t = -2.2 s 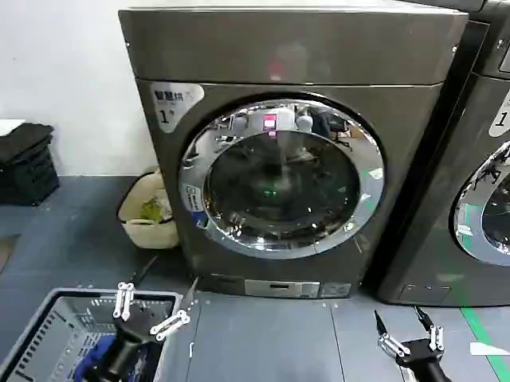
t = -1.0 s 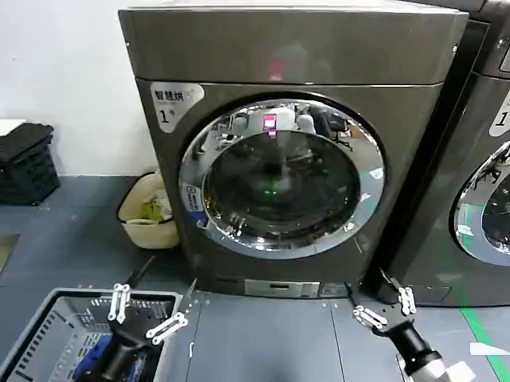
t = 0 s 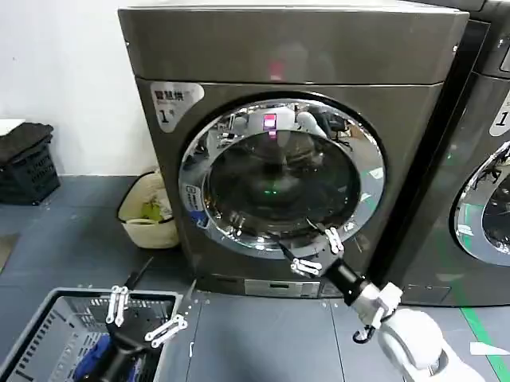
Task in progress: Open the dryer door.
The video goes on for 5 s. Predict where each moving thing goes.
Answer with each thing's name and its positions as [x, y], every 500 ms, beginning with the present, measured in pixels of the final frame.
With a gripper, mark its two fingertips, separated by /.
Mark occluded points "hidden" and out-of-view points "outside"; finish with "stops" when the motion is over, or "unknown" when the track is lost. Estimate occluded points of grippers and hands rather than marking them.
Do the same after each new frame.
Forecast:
round glass dryer door with chrome rim: [281, 179] [281, 179] [281, 179] [281, 179] [281, 179] [281, 179] [281, 179] [282, 184] [282, 195] [283, 207] [287, 220]
left gripper: [152, 257]/[195, 279] [155, 256]/[198, 279] [151, 255]/[197, 278] [148, 254]/[194, 277] [144, 253]/[191, 276] [141, 252]/[189, 275] [137, 252]/[185, 275] [130, 247]/[176, 269] [118, 236]/[161, 257] [105, 225]/[145, 244] [121, 217]/[156, 238]
right gripper: [277, 242]/[307, 219] [254, 228]/[281, 201] [227, 220]/[253, 194] [207, 211]/[232, 185] [192, 211]/[217, 185] [182, 211]/[205, 186] [178, 216]/[200, 190] [182, 230]/[200, 213] [190, 243]/[203, 254] [198, 256]/[206, 295] [224, 266]/[229, 318]

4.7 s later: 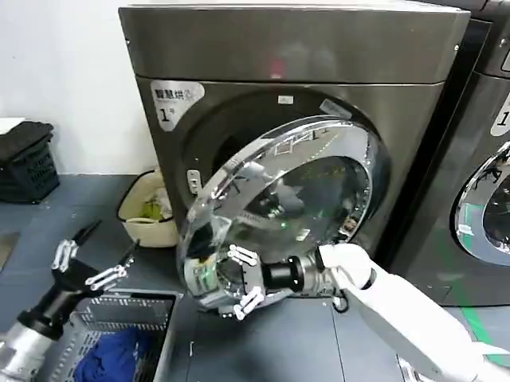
round glass dryer door with chrome rim: [283, 212] [290, 225] [298, 239] [325, 249] [351, 259] [382, 269] [445, 269] [473, 250] [474, 228] [475, 232] [475, 234]
left gripper: [100, 220]/[139, 240] [135, 214]/[168, 237] [170, 208]/[196, 234] [223, 218]/[246, 251] [276, 228]/[295, 267] [329, 240]/[347, 284] [376, 254]/[392, 297] [413, 252]/[427, 293] [418, 249]/[433, 291] [378, 258]/[387, 303] [303, 259]/[295, 301]
right gripper: [201, 262]/[207, 311] [240, 269]/[244, 323] [279, 277]/[281, 334] outside outside outside outside outside outside outside outside

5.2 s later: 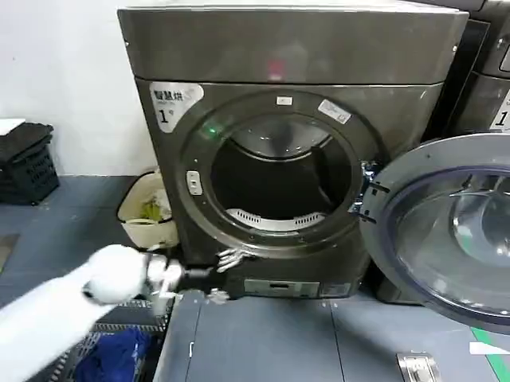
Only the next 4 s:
left gripper: [264, 257]/[246, 296] [184, 297]/[167, 315] [159, 289]/[140, 310] [160, 275]/[139, 294] [161, 261]/[138, 278] [149, 266]/[125, 282] [135, 281]/[112, 296] [126, 288]/[102, 302] [117, 293]/[93, 307]

